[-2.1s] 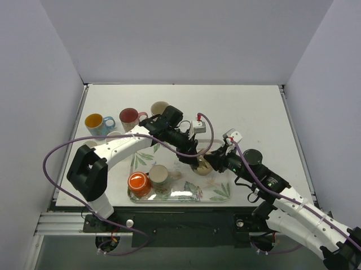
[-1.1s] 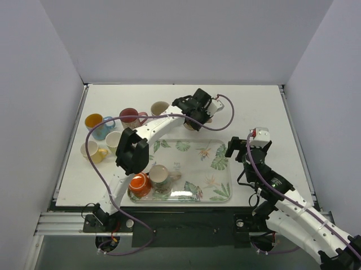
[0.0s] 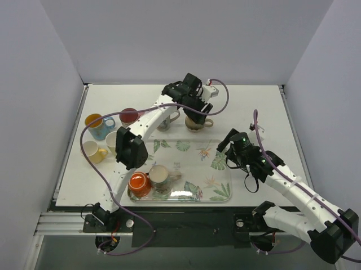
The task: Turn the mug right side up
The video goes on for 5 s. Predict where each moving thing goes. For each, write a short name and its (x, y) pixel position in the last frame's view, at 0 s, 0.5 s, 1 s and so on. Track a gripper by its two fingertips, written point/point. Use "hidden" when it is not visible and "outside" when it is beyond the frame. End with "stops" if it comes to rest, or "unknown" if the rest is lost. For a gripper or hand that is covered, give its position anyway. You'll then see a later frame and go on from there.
tall cream patterned mug: (161, 178) (160, 179) (158, 182) (156, 185) (159, 187) (168, 186) (186, 171) (199, 160) (197, 160) (195, 160) (165, 142)
robot's left gripper: (196, 115)/(204, 123) (155, 116)/(166, 128) (148, 119)/(159, 131) (147, 121)/(159, 133) (147, 123)/(158, 136) (150, 126)/(160, 139) (152, 127)/(160, 139) (161, 130)/(165, 143) (180, 138)/(178, 157) (188, 152)/(185, 165) (178, 150)/(178, 152)
robot's right gripper: (219, 146)/(233, 155) (178, 156)/(186, 168) (165, 164)/(173, 177) (171, 168)/(178, 183) (166, 177)/(169, 185) (169, 171)/(170, 172) (176, 148)/(177, 148) (186, 158)/(187, 157) (184, 168)/(184, 167) (183, 169)/(183, 168) (188, 159)/(198, 142)

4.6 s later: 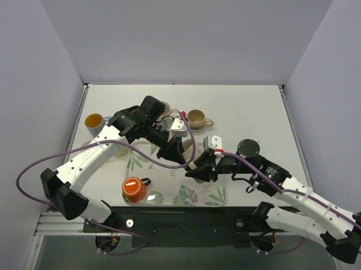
tall cream patterned mug: (195, 160) (154, 135) (92, 127) (67, 157) (71, 160) (73, 168) (74, 170) (74, 172) (74, 173) (71, 172) (71, 172)
orange mug: (134, 189) (134, 189) (134, 189) (134, 189) (134, 189) (134, 189) (134, 189) (134, 189) (142, 189) (149, 181) (165, 169)
robot's left gripper: (187, 162)/(187, 163) (165, 140)/(166, 141) (85, 126)/(87, 126) (68, 155)/(70, 155) (74, 158)/(76, 158) (75, 166)/(77, 166) (71, 169)/(87, 169) (69, 162)/(86, 164) (72, 162)/(89, 163) (92, 146)/(107, 151) (129, 136)/(136, 150)
robot's right gripper: (185, 171)/(185, 169) (190, 152)/(203, 136) (191, 154)/(205, 139) (188, 157)/(202, 143) (185, 158)/(199, 144) (169, 150)/(186, 152) (154, 162)/(167, 175) (140, 171)/(149, 185) (138, 175)/(138, 175) (137, 165)/(137, 165) (154, 168)/(154, 168)

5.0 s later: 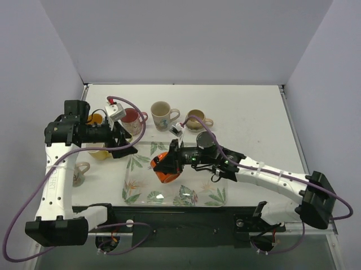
orange mug: (166, 168) (169, 161) (170, 155) (157, 144) (168, 132) (219, 126) (221, 127) stops
robot's left gripper: (131, 137)/(138, 151) (155, 142)/(154, 161) (165, 158)/(165, 158) (149, 146)/(149, 146) (171, 131)/(171, 131) (224, 133)/(224, 133) (224, 134)/(224, 134) (220, 123)/(226, 137) (173, 94)/(188, 108) (119, 132)/(138, 140) (117, 144)/(135, 148)
robot's right gripper: (155, 168)/(155, 168) (162, 164)/(162, 164) (167, 163)/(167, 162) (174, 153)/(187, 139) (245, 126)/(265, 135) (275, 143)/(290, 159) (274, 142)/(288, 159) (272, 143)/(287, 159) (266, 146)/(282, 160) (256, 152)/(274, 162) (257, 153)/(276, 164)

